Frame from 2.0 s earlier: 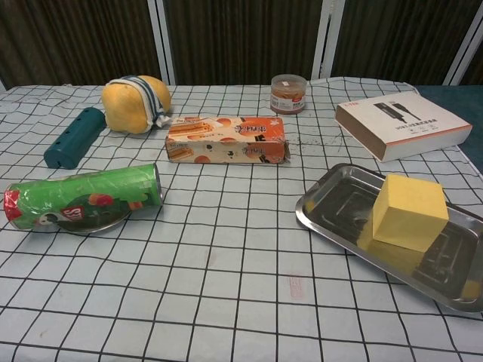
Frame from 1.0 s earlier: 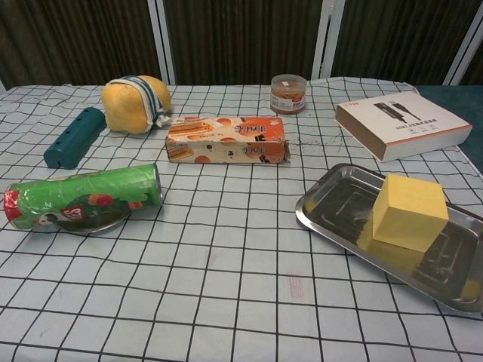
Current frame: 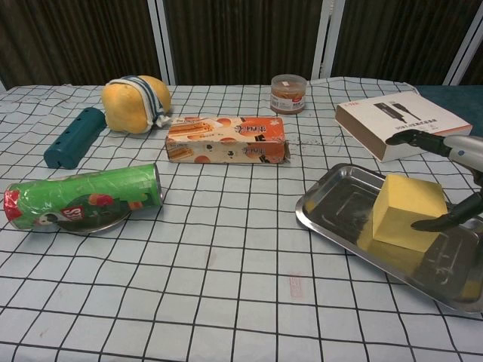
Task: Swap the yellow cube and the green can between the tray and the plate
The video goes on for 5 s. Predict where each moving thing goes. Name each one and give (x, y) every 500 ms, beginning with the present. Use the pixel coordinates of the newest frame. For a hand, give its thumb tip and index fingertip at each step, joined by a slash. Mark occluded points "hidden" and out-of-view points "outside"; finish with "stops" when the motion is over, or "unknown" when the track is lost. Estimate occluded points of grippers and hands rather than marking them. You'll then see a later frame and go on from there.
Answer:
yellow cube: (408, 213) (408, 213) (411, 212) (365, 169) (291, 147) (245, 156) (222, 178) (232, 181) stops
left robot hand: outside outside outside outside outside outside outside outside outside (35, 195)/(65, 121) (80, 219)/(110, 153)
right robot hand: (412, 225)/(386, 142) (390, 234)/(367, 155) (385, 232)/(377, 191) (338, 192)/(331, 149) (266, 171)/(260, 130) (234, 171)/(225, 121) (271, 175)/(248, 96) (446, 164)/(417, 68) outside outside outside

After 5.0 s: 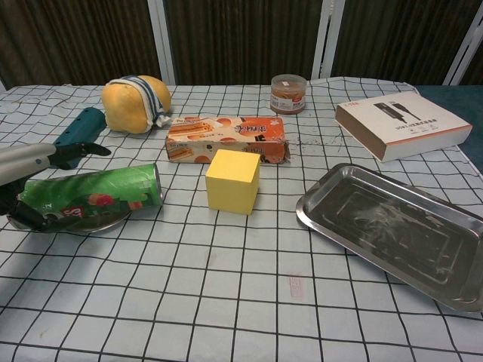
green chips can: (84, 197) (88, 195) (91, 191) (145, 229) (211, 237) (260, 250) (253, 250) (246, 251) stops
left robot hand: (80, 219)/(110, 153) (102, 222)/(121, 163) (102, 205)/(121, 157) (148, 257)/(188, 193) (208, 262)/(254, 203) (249, 273)/(292, 221) (242, 268)/(295, 210) (222, 225)/(272, 160) (234, 207)/(287, 148) (256, 203)/(307, 154) (253, 199)/(297, 155)

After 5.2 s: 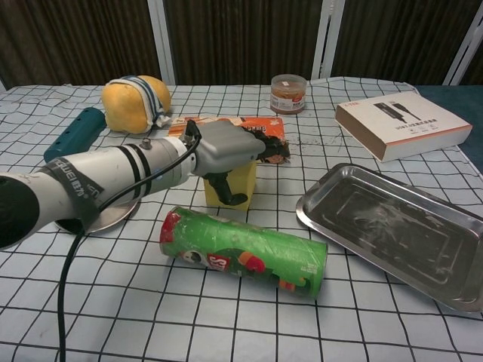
yellow cube: (230, 178) (226, 178) (208, 158) (146, 151) (95, 166) (85, 179) (85, 186) stops
left robot hand: (247, 198)/(288, 156) (237, 201)/(276, 158) (220, 181)/(257, 140) (159, 174)/(194, 135) (108, 187)/(144, 149) (92, 200)/(132, 154) (65, 184)/(107, 126) outside outside outside outside
right robot hand: outside outside outside outside outside outside outside outside outside (358, 225)/(305, 125) (262, 269)/(228, 179)

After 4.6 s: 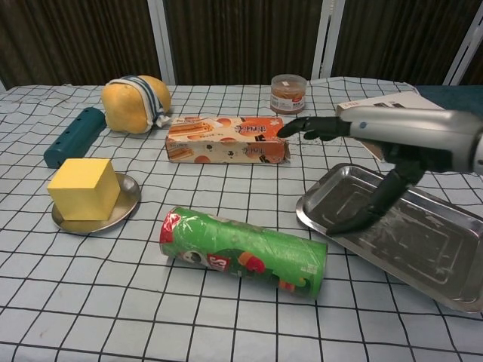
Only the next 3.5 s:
green chips can: (244, 251) (244, 251) (241, 250) (258, 222) (355, 157) (402, 191) (402, 205) (399, 206)
right robot hand: (327, 232)/(278, 135) (246, 278)/(215, 190) (234, 271)/(223, 215) (250, 242)/(248, 192) (339, 176)/(337, 122) (389, 208)/(383, 157) (418, 215)/(393, 138) outside

